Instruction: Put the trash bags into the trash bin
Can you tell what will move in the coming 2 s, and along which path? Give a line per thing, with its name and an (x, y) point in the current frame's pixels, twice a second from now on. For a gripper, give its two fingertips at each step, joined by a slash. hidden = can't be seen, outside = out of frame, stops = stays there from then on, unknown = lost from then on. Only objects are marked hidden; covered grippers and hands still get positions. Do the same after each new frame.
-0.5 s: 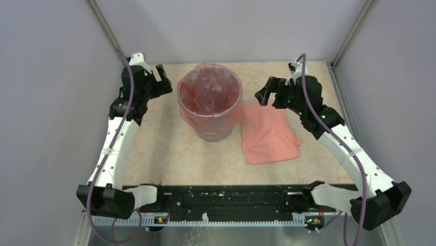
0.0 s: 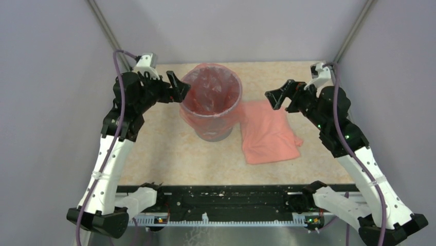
robot's left gripper: (171, 84)/(189, 85) (194, 97)/(210, 103) stops
robot's right gripper: (267, 92)/(286, 92) (271, 99)/(289, 98) stops

